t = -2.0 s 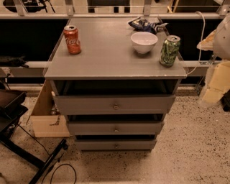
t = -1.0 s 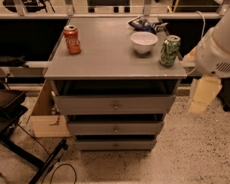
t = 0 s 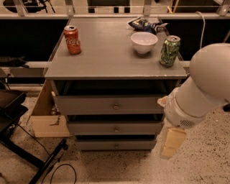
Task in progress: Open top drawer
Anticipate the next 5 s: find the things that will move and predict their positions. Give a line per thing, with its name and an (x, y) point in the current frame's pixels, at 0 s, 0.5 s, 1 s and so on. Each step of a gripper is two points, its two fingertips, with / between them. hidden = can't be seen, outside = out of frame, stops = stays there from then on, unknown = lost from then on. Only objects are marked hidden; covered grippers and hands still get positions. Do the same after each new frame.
robot gripper: (165, 157)/(158, 102) (159, 156)/(152, 103) (152, 155)/(146, 104) (149, 143)/(142, 98) (149, 131)/(144, 92) (147, 125)/(145, 91) (144, 121)/(143, 93) (143, 118)/(145, 99) (144, 113)/(145, 101) (146, 109)/(145, 102) (146, 109)/(146, 102)

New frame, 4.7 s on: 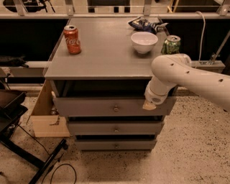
gray wooden drawer: (115, 98) (115, 99) (115, 100) (115, 101) (115, 102) (115, 104) stops
robot gripper: (146, 109)/(146, 102) (146, 108)/(146, 102) (147, 108)/(146, 101) (147, 107)/(147, 101) (148, 107)/(147, 102) (149, 108)/(148, 103) (149, 109)/(147, 104) (149, 109)/(147, 104) (149, 116)/(148, 98) (149, 124)/(149, 93) (149, 126)/(148, 95)

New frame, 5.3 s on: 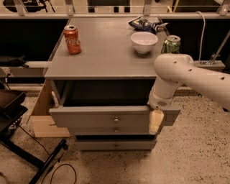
gray wooden drawer: (115, 105) (115, 108) (115, 115) (115, 118) (115, 118) (115, 118) (115, 118) (115, 118) (115, 118) (115, 122) (115, 126)
robot gripper: (153, 133)/(148, 103) (159, 134)/(154, 111) (158, 127)/(157, 121) (163, 131)/(161, 126) (167, 133)/(164, 127) (167, 132)/(163, 124) (166, 130)/(158, 112) (173, 145)/(160, 106) (170, 146)/(157, 108) (165, 151)/(156, 124) (160, 155)/(154, 141)

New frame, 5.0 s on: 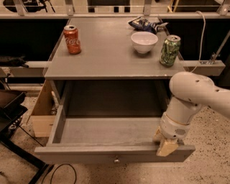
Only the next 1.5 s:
robot gripper: (160, 155)/(154, 141) (162, 162)/(154, 144) (170, 167)/(155, 135) (177, 170)/(157, 129)

